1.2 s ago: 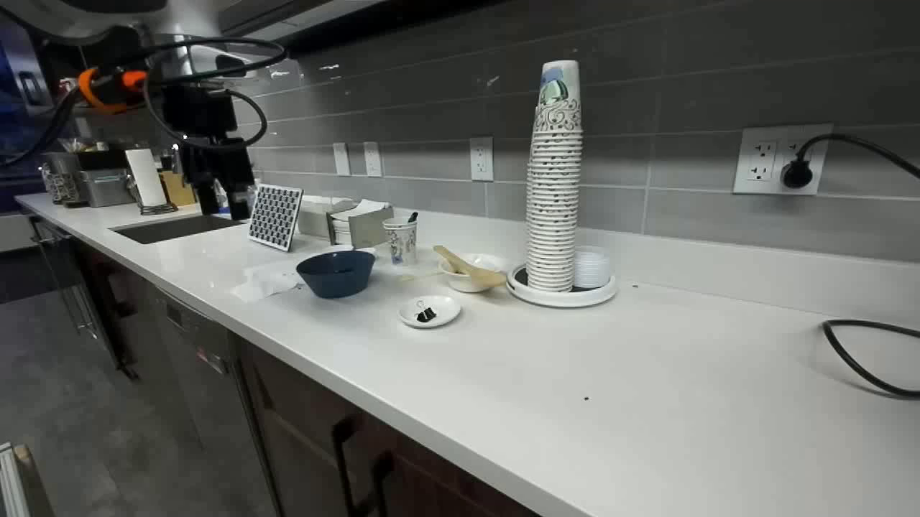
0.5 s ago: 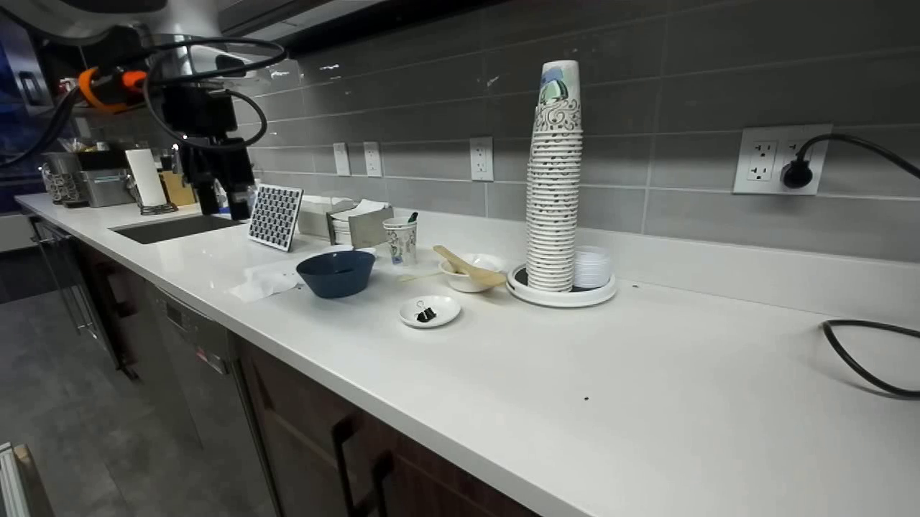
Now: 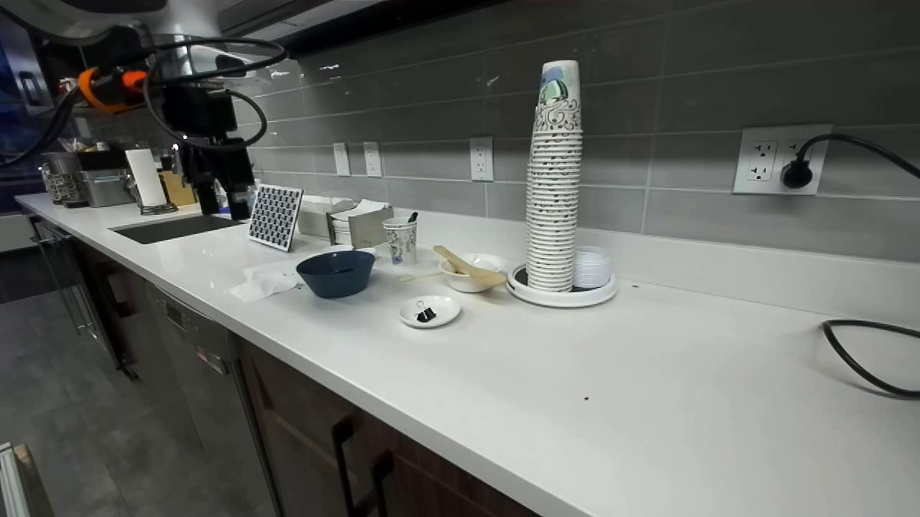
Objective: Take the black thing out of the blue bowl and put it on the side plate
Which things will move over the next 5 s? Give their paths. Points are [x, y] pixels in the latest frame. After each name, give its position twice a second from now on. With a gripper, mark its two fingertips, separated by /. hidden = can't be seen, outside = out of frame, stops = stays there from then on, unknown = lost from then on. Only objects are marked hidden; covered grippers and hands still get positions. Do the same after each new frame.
black rounded object: [333, 271] [333, 271] [333, 271] [333, 271] [333, 271] [333, 271] [333, 271] [333, 271] [354, 247] [376, 222] [399, 229]
gripper: [242, 219]/[215, 214] [243, 218]/[217, 213] [273, 217]/[259, 209] [302, 238]/[290, 231] [305, 244]/[298, 233] [323, 255]/[324, 238] [331, 273]/[335, 260] [342, 277]/[345, 268] [341, 264]/[341, 263] [353, 212]/[354, 211] [405, 224]/[405, 223]

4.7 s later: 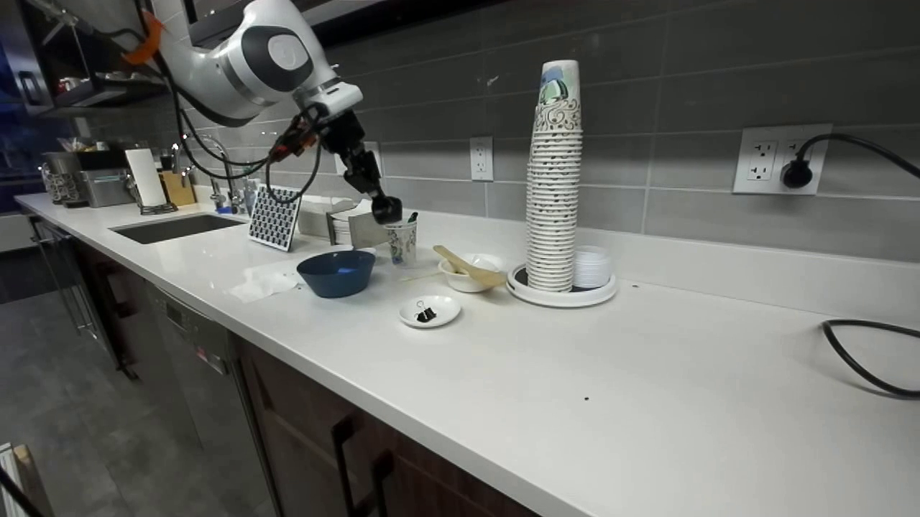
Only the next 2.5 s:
black rounded object: [387, 210] [410, 246] [416, 268] [422, 279] [425, 287] [427, 296]
gripper: [383, 205]/[384, 204] [408, 241]/[409, 240] [416, 267]/[417, 266] [422, 272]/[422, 271] [426, 277]/[427, 273] [421, 272]/[425, 259]

